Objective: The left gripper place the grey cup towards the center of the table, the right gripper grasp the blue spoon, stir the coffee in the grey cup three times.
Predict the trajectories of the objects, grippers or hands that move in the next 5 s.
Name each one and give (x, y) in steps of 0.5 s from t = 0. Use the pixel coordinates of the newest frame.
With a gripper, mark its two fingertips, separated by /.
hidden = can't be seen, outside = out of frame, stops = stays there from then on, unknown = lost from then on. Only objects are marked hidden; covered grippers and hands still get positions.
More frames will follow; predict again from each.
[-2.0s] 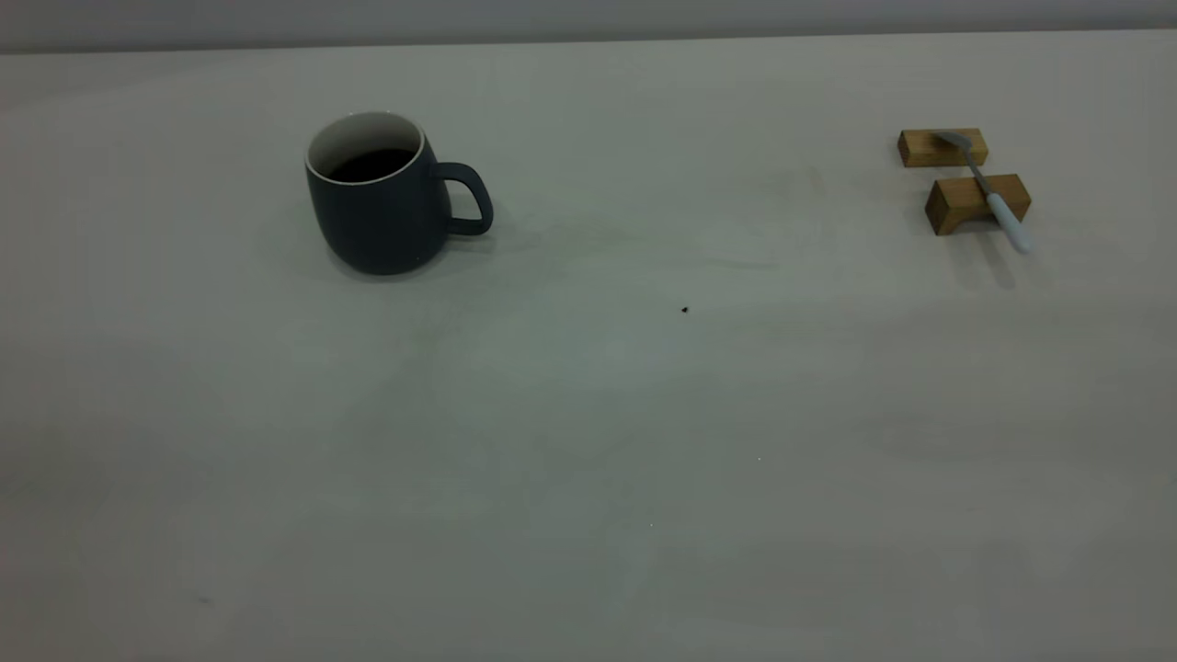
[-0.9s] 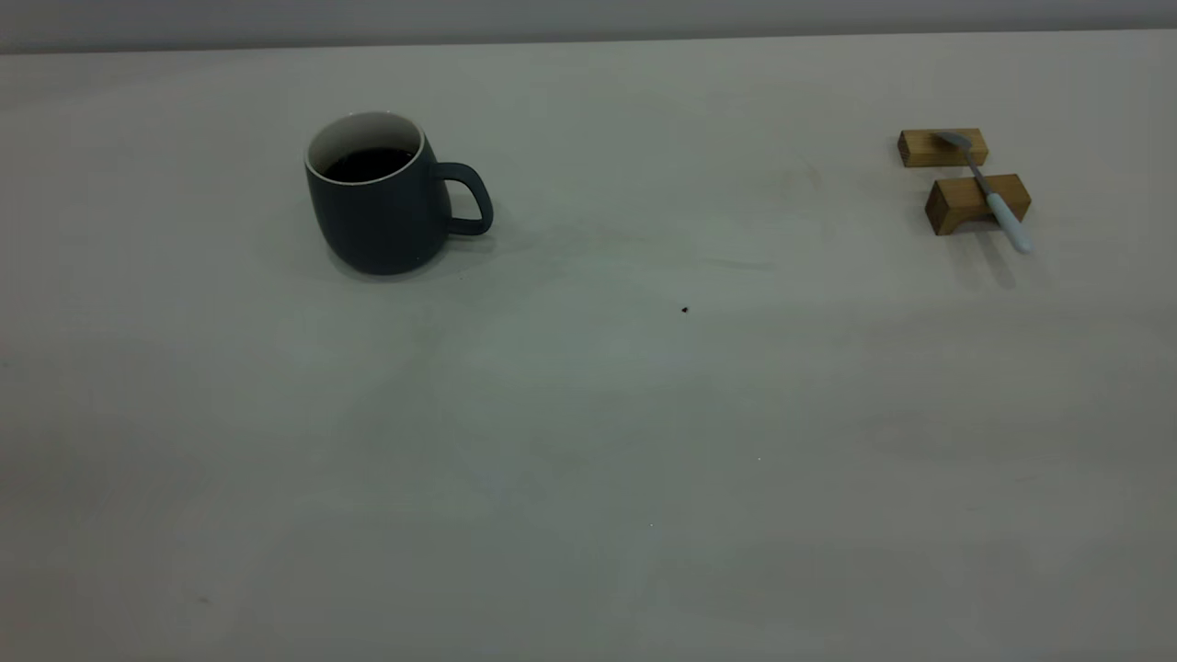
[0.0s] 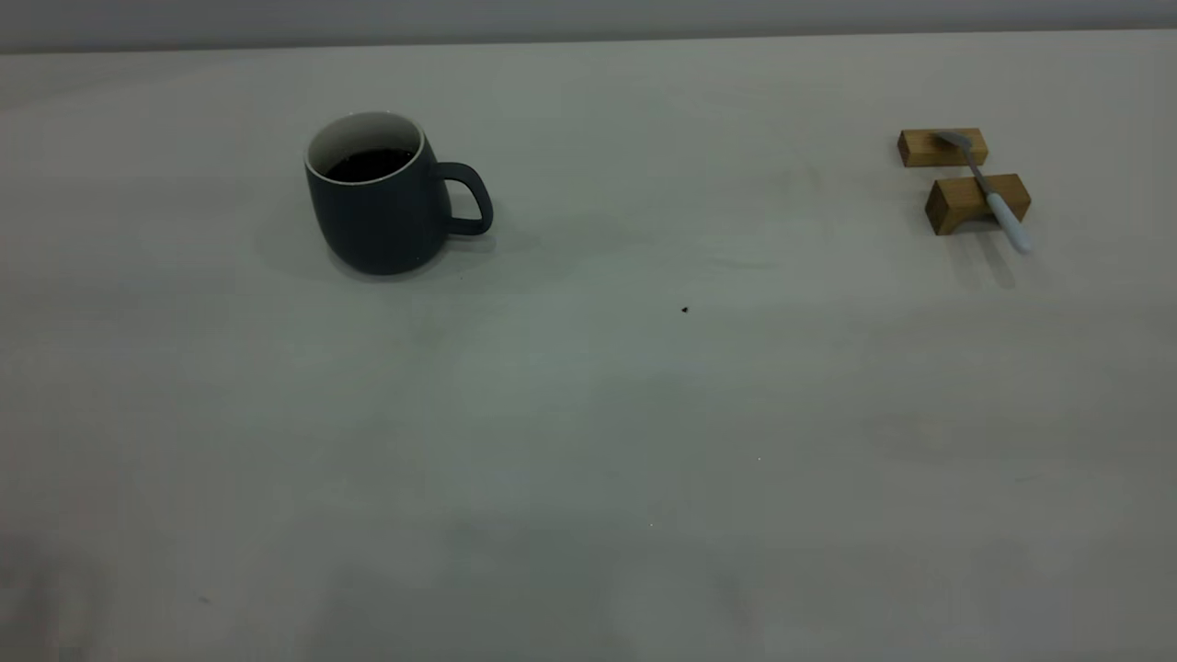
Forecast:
dark grey cup with coffee: (388, 193) (388, 193) (388, 193) (388, 193) (423, 193) (531, 194) (634, 196) (675, 203) stops
robot's left gripper: outside outside/(23, 82) (114, 80)/(188, 102) (233, 118)/(243, 165) (316, 174)/(300, 224) (424, 166)/(410, 219) (560, 155)/(554, 215) (601, 168)/(597, 228) (433, 78)/(450, 125) outside outside

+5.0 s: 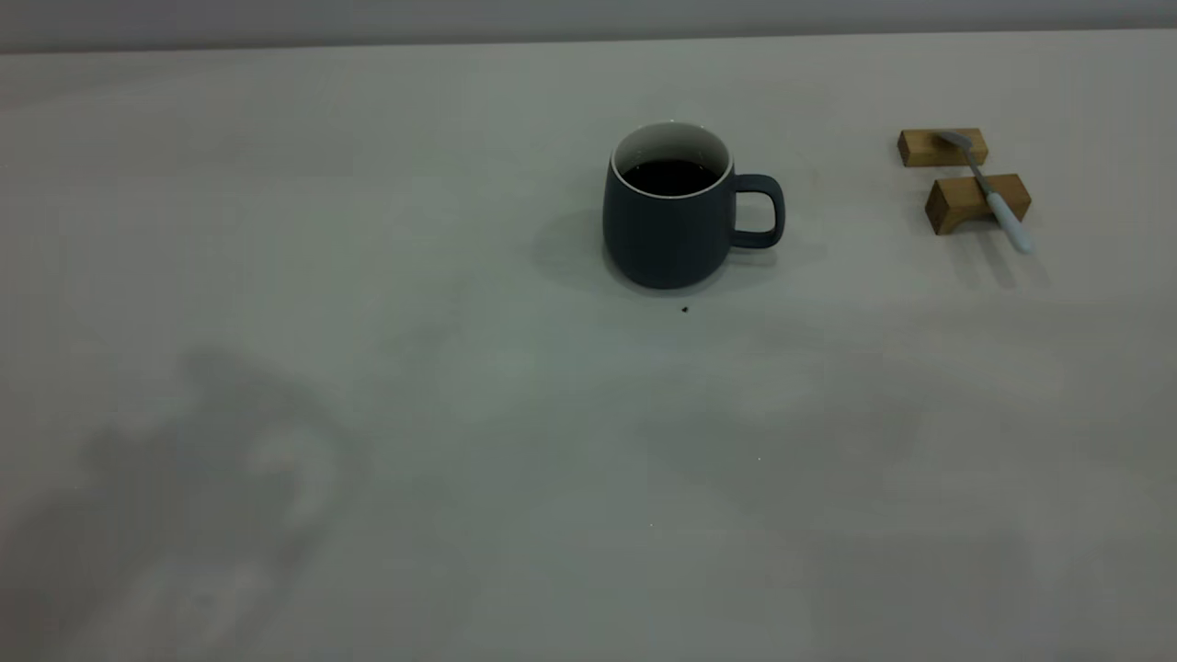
robot's right gripper: outside outside outside outside outside outside outside outside outside outside (1100, 150)/outside

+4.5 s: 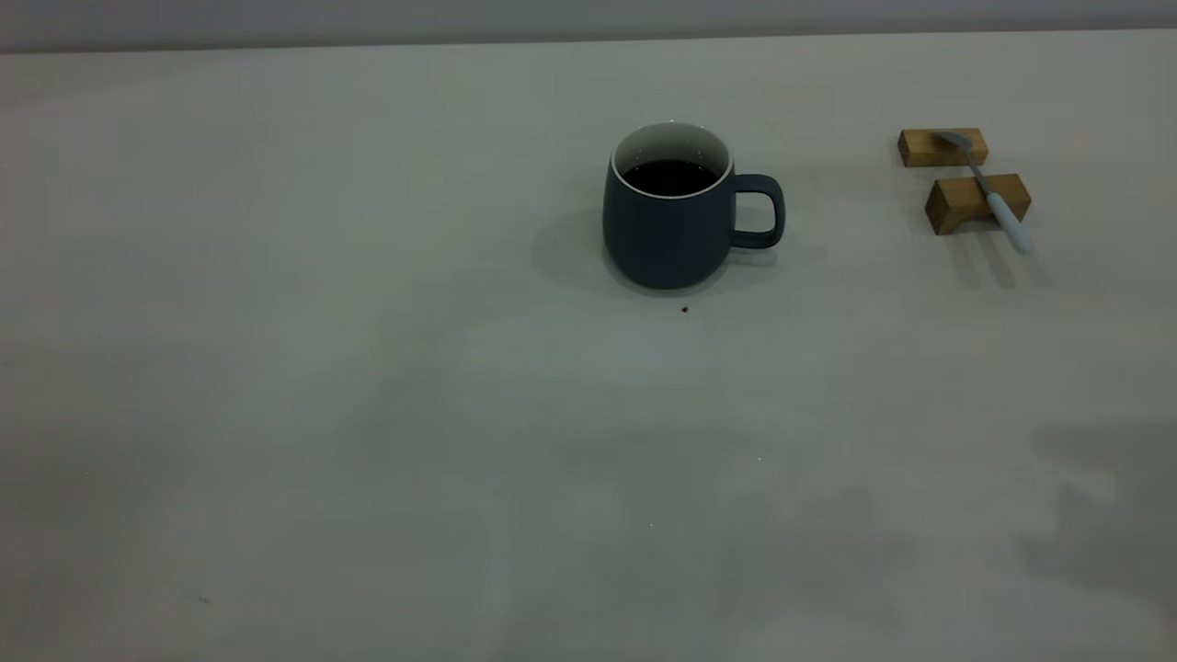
blue-handled spoon: (988, 191) (988, 191) (988, 191) (988, 191) (988, 191) (989, 191) (991, 191) hidden hidden hidden (714, 18)
robot's right gripper: outside (1108, 146)/outside (1019, 200)/(1093, 191) (986, 199)/(1055, 191) (957, 222)/(1023, 215) (954, 256)/(1011, 249) (1011, 211)/(1024, 208) (815, 106)/(827, 118) outside outside outside

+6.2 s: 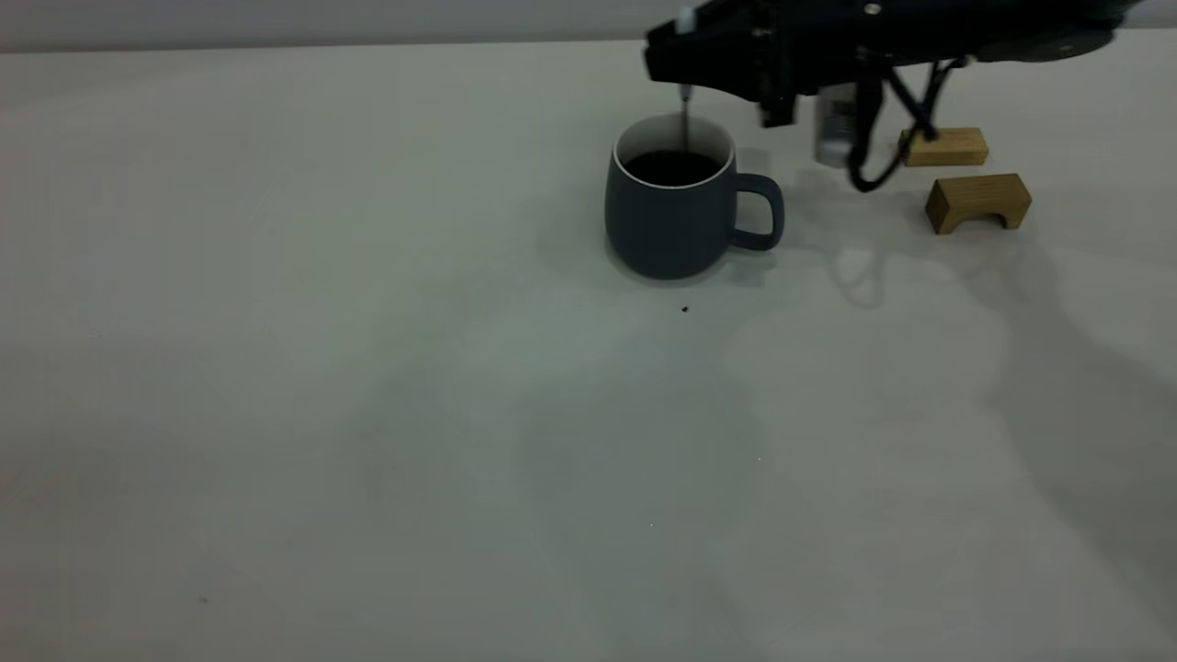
dark grey cup with coffee: (682, 197) (683, 193) (684, 189) (684, 186) (686, 176) stops
blue-handled spoon: (686, 103) (691, 114) (695, 124) (674, 118) (690, 100) (698, 123) (690, 143) (666, 151) stops
robot's right gripper: (665, 55)/(664, 66) (634, 57)/(633, 68) (674, 63)/(673, 74) (628, 68)/(628, 79) (660, 48)/(657, 59) (666, 89)/(666, 101) (649, 103)/(650, 117) (664, 125)/(710, 204) (909, 62)/(965, 75) outside outside

